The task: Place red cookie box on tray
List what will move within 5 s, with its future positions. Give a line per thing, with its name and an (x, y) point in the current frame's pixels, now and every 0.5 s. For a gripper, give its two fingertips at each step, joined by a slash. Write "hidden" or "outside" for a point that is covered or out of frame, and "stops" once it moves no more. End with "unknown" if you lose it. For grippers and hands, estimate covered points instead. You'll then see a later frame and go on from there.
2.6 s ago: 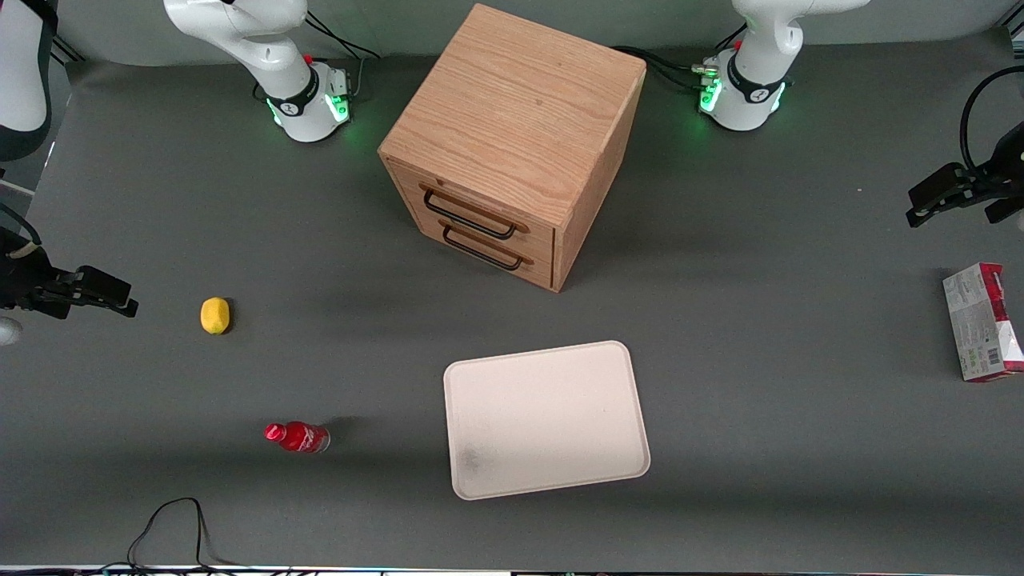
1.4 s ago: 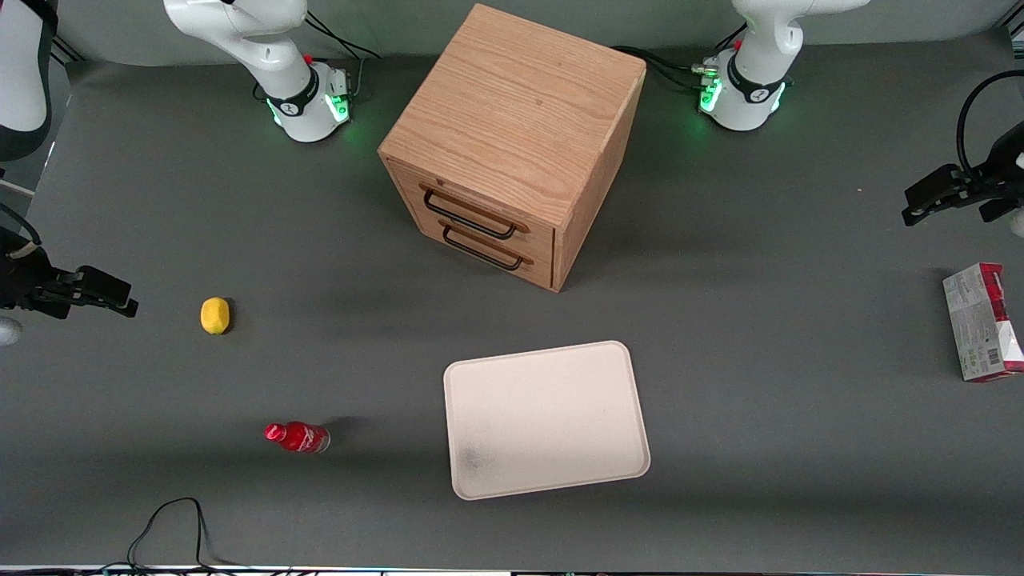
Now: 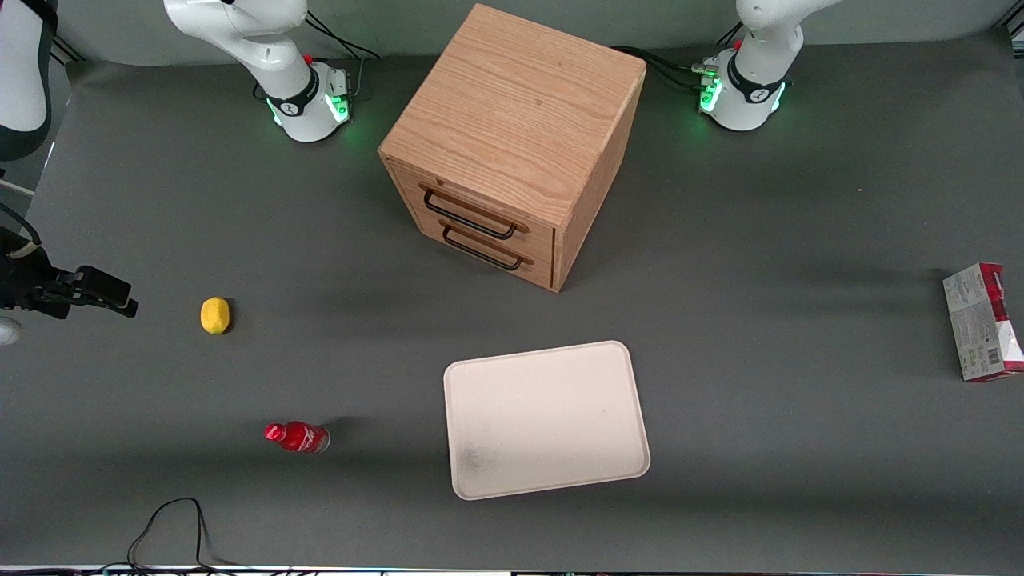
red and white cookie box: (984, 322) (984, 322) (984, 322) (984, 322) (984, 322) (984, 322) (983, 322) (989, 320) (1017, 295) hidden hidden
gripper: outside outside outside outside (991, 317)/outside (968, 325)/(1016, 324) (972, 327)/(1002, 327) (995, 329)/(996, 329) outside outside outside

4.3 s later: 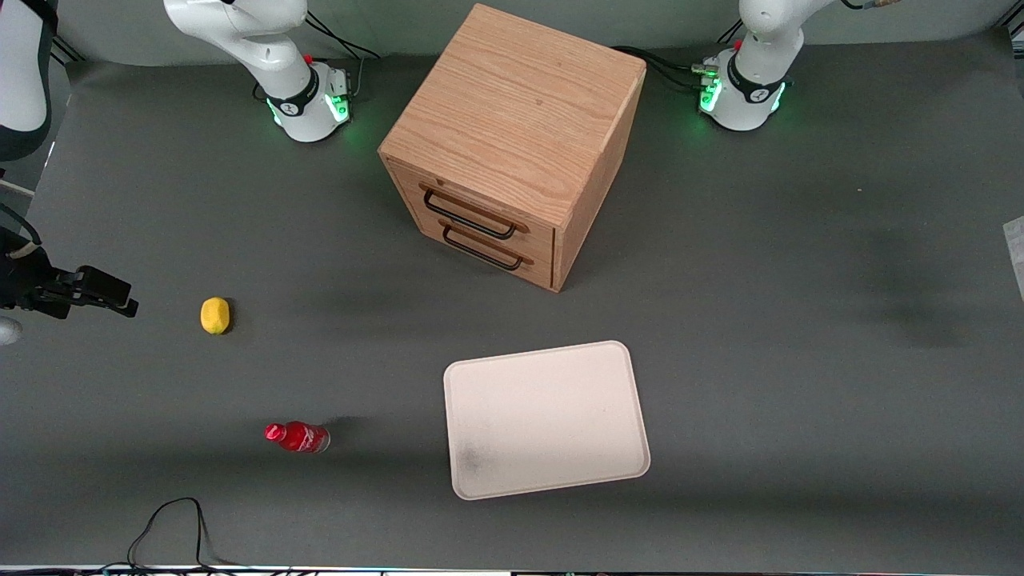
red and white cookie box: (1022, 269) hidden (1015, 221) (901, 243) (786, 265) (672, 287) (647, 310) (633, 353) (627, 374) (622, 390) (619, 400)
gripper: outside outside outside (905, 252)/(907, 252) (773, 272)/(775, 272) (667, 294)/(670, 294) (644, 315)/(646, 315) (632, 361)/(634, 361) (630, 389)/(632, 389) (622, 400)/(624, 400) (619, 403)/(626, 402)

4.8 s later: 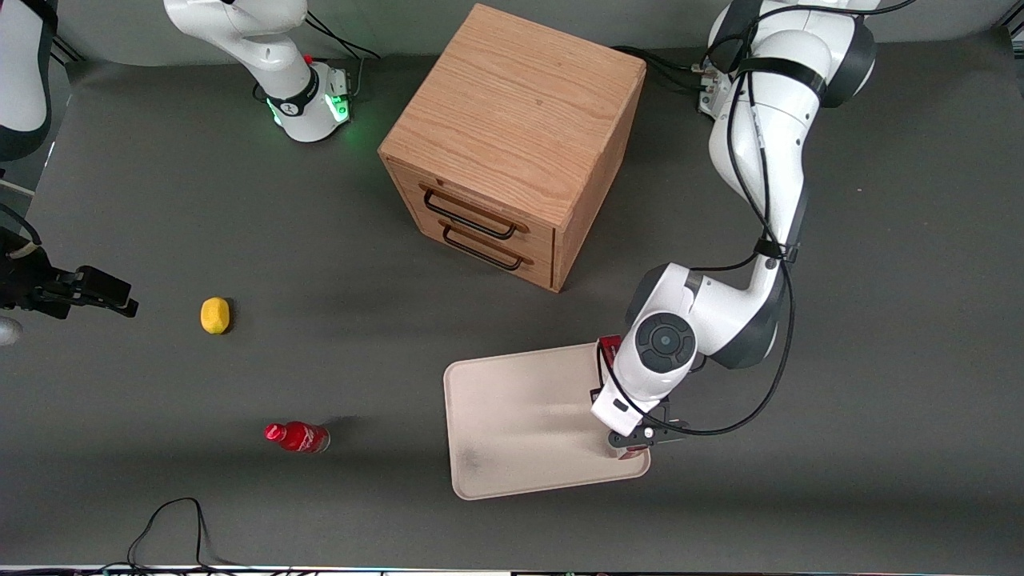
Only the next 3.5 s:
gripper: (620, 402)/(622, 402) (611, 406)/(640, 402) (610, 397)/(658, 389) (653, 343)/(713, 331) (786, 276)/(859, 262) (929, 217)/(1012, 207) (929, 232)/(1008, 224) (921, 221)/(996, 214)

